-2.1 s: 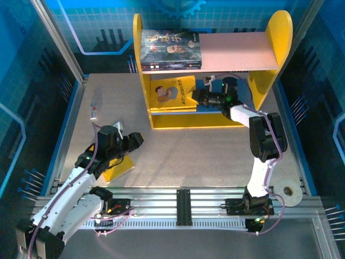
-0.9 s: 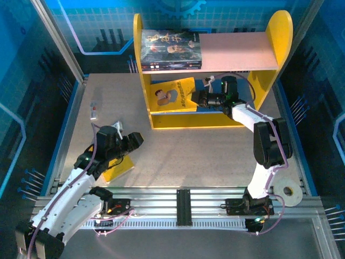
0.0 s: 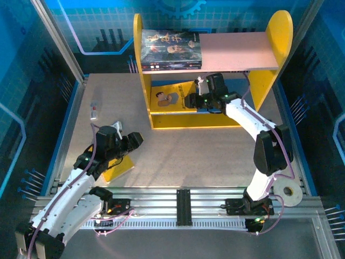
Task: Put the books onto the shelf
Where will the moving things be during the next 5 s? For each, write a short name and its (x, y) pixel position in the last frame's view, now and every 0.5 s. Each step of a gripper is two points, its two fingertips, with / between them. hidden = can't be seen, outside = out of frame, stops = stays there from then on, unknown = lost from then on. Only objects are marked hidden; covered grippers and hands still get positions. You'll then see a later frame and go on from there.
robot's left gripper: (134, 142)/(141, 137) (134, 142)/(141, 137) (138, 131)/(146, 128) (143, 123)/(152, 120) (145, 123)/(154, 120) (146, 121)/(155, 119) stops
robot's right gripper: (185, 102)/(193, 102) (186, 102)/(197, 100) (188, 104)/(201, 102) (186, 115)/(198, 111) (188, 117)/(198, 113) (189, 118)/(199, 114) (189, 116)/(198, 112) (188, 115)/(197, 111) (188, 114)/(197, 110) stops

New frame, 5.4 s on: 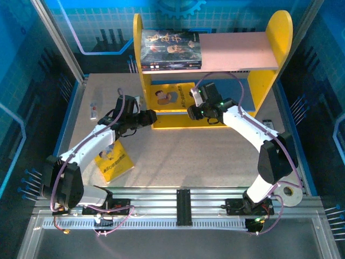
robot's left gripper: (147, 119)/(155, 117) (148, 120)/(156, 117) (148, 118)/(156, 115) (148, 118)/(156, 115) (147, 117)/(156, 115) (147, 117)/(156, 115) (147, 116)/(156, 114) (140, 115)/(151, 112) (125, 128)/(138, 123) (118, 149)/(131, 141) (111, 159)/(122, 149)
robot's right gripper: (190, 113)/(196, 110) (190, 113)/(196, 110) (190, 113)/(196, 110) (189, 112)/(196, 110) (188, 113)/(197, 109) (188, 112)/(196, 109) (188, 111)/(196, 108) (188, 106)/(199, 103) (191, 110)/(202, 107) (177, 129)/(187, 125) (144, 162)/(152, 156)

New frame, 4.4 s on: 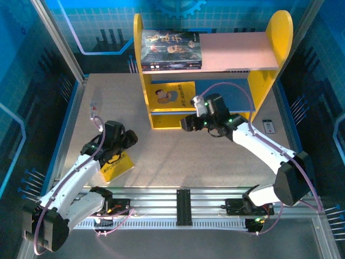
yellow book with cartoon figures and bold title: (111, 158) (111, 158) (111, 158) (111, 158) (114, 155) (120, 147) (123, 142) (123, 143) (122, 143) (122, 144) (127, 145)
robot's left gripper: (120, 144)/(133, 137) (113, 157)/(125, 147) (106, 173)/(116, 161) (104, 181)/(115, 168) (108, 178)/(120, 168) (116, 165)/(129, 157) (117, 162)/(130, 153) (112, 159)/(125, 149) (116, 161)/(128, 151) (117, 161)/(129, 151) (119, 161)/(131, 153)
robot's right gripper: (182, 122)/(192, 118) (149, 158)/(157, 151) (133, 162)/(140, 157) (136, 159)/(143, 154) (140, 157)/(148, 152) (139, 150)/(147, 145) (139, 149)/(147, 145) (137, 148)/(146, 144) (138, 150)/(146, 146) (139, 153)/(145, 150) (144, 152)/(146, 151)

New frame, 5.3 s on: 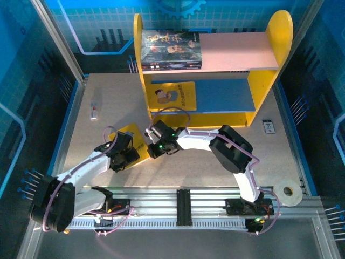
yellow book with cartoon figures and bold title: (129, 146) (134, 149) (139, 152) (144, 155) (142, 156) (141, 156) (140, 154) (140, 153) (145, 146) (150, 138) (161, 128)
robot's left gripper: (122, 164)/(135, 157) (121, 165)/(134, 156) (124, 165)/(137, 157) (128, 163)/(141, 156) (129, 164)/(141, 156) (129, 163)/(142, 156) (130, 159)/(142, 152) (131, 160)/(143, 153) (136, 152)/(146, 147) (140, 146)/(149, 141) (160, 125)/(169, 121)
robot's right gripper: (150, 154)/(151, 154) (162, 159)/(162, 159) (162, 156)/(167, 153) (155, 152)/(160, 150) (154, 151)/(156, 150) (154, 151)/(155, 151) (154, 151)/(155, 150) (153, 152)/(154, 151) (150, 157)/(151, 156) (167, 152)/(169, 151) (193, 140)/(196, 140)

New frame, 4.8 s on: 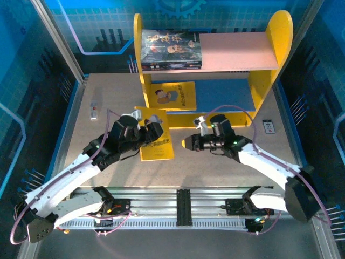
yellow book with cartoon figures and bold title: (154, 134) (172, 119) (177, 114) (179, 111) (180, 109) (181, 108) (183, 102) (184, 97) (182, 94) stops
robot's left gripper: (152, 133)/(161, 129) (171, 117)/(181, 112) (177, 110)/(186, 105) (178, 110)/(186, 104) (175, 110)/(182, 104) (171, 116)/(181, 109) (166, 119)/(176, 112) (152, 122)/(164, 117) (140, 124)/(153, 118) (137, 126)/(151, 120) (136, 126)/(150, 119)
robot's right gripper: (182, 143)/(185, 143) (197, 144)/(202, 145) (194, 137)/(200, 142) (187, 128)/(192, 134) (185, 125)/(186, 125) (192, 123)/(192, 123) (195, 115)/(196, 115) (199, 105)/(199, 105) (197, 100)/(197, 100) (197, 100)/(197, 100) (196, 100)/(201, 101)

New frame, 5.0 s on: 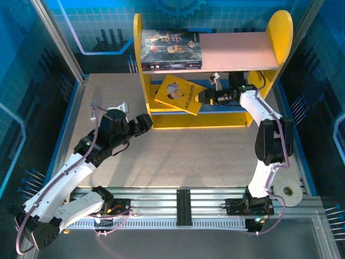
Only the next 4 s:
yellow book with cartoon figures and bold title: (181, 95) (180, 95) (179, 95) (178, 94) (177, 93) (174, 93) stops
robot's right gripper: (196, 100)/(201, 101) (197, 104)/(204, 106) (197, 103)/(198, 104) (199, 94)/(200, 94) (198, 97)/(199, 98) (193, 97)/(194, 97) (192, 96)/(194, 96) (191, 94)/(197, 95) (190, 101)/(197, 101)

